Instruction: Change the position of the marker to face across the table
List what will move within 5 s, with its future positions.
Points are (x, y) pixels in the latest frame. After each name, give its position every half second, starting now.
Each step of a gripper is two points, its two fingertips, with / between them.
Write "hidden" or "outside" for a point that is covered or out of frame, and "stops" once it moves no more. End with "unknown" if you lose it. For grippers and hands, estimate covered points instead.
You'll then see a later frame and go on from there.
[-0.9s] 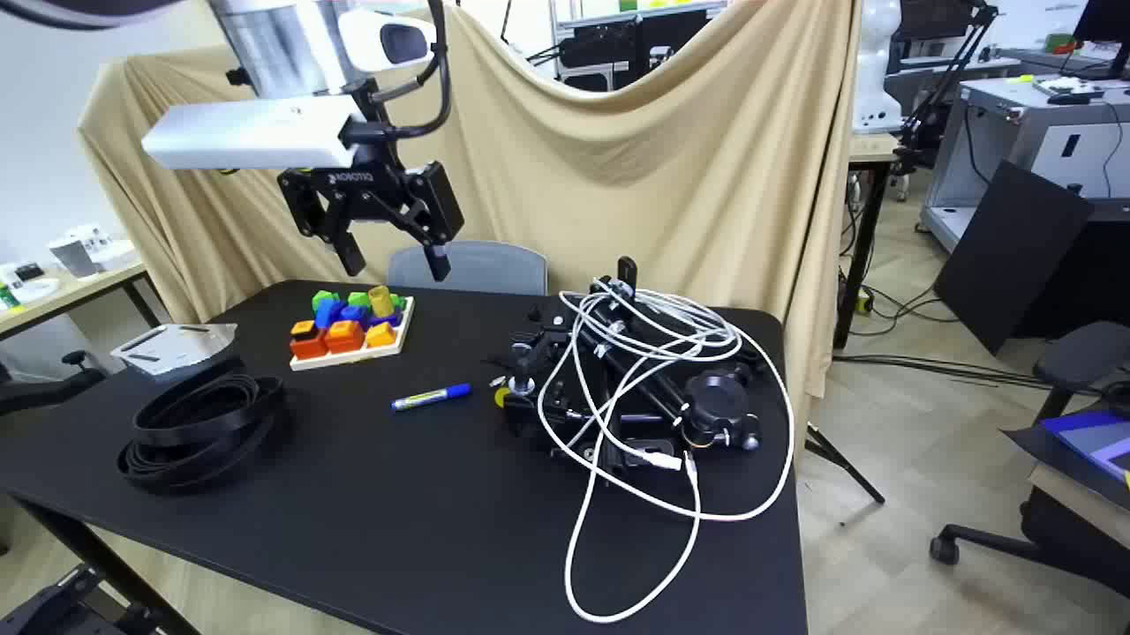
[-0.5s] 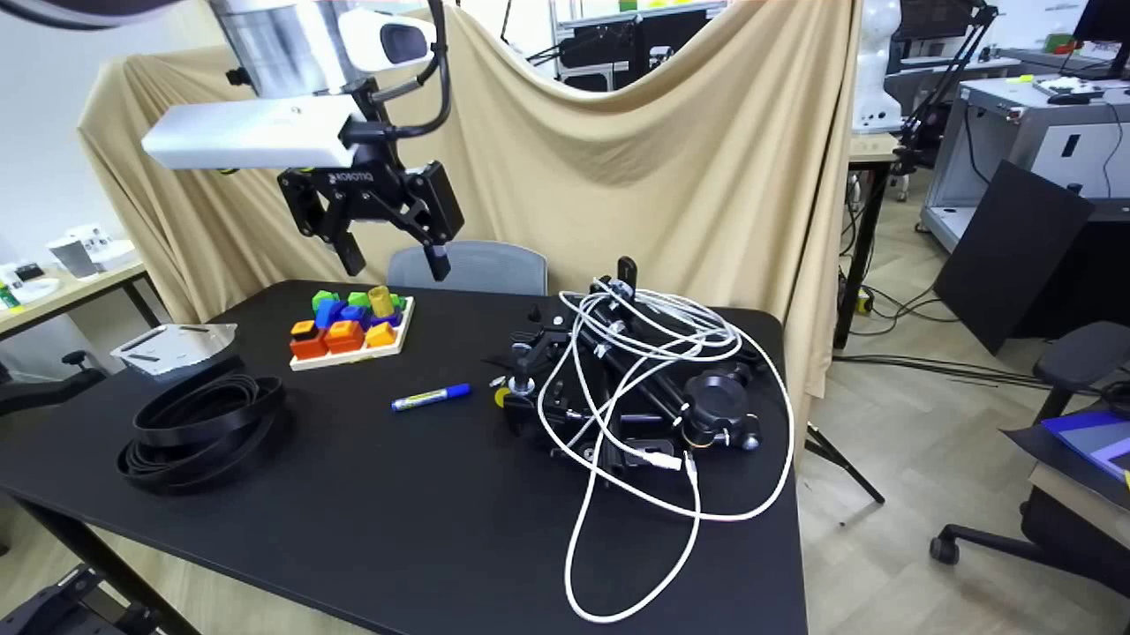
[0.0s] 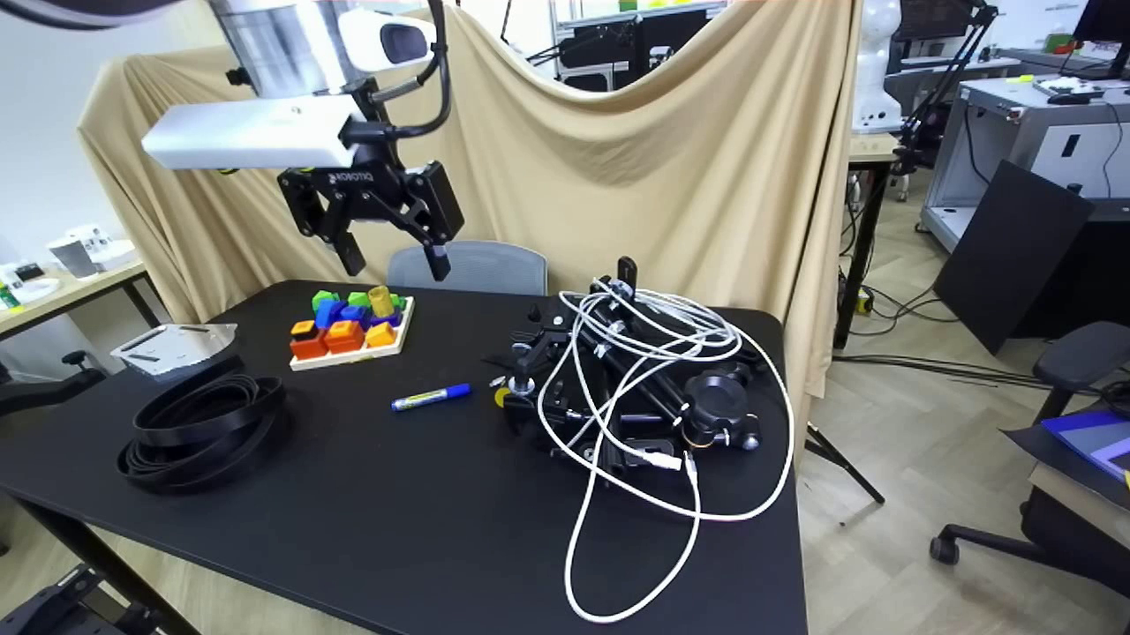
blue-capped marker: (433, 397) (433, 397) (433, 397) (433, 397) (433, 397) (432, 396) (431, 394) (429, 392) (422, 387) (407, 378) (387, 373)
gripper: (442, 277)/(364, 273) (453, 297)/(384, 291) (455, 329)/(410, 316) (441, 345)/(409, 327) (450, 353)/(422, 333) (450, 386)/(429, 361) (437, 403)/(421, 381) (430, 402)/(424, 394) (426, 398)/(420, 393) (417, 384)/(408, 383) (387, 379)/(377, 378)

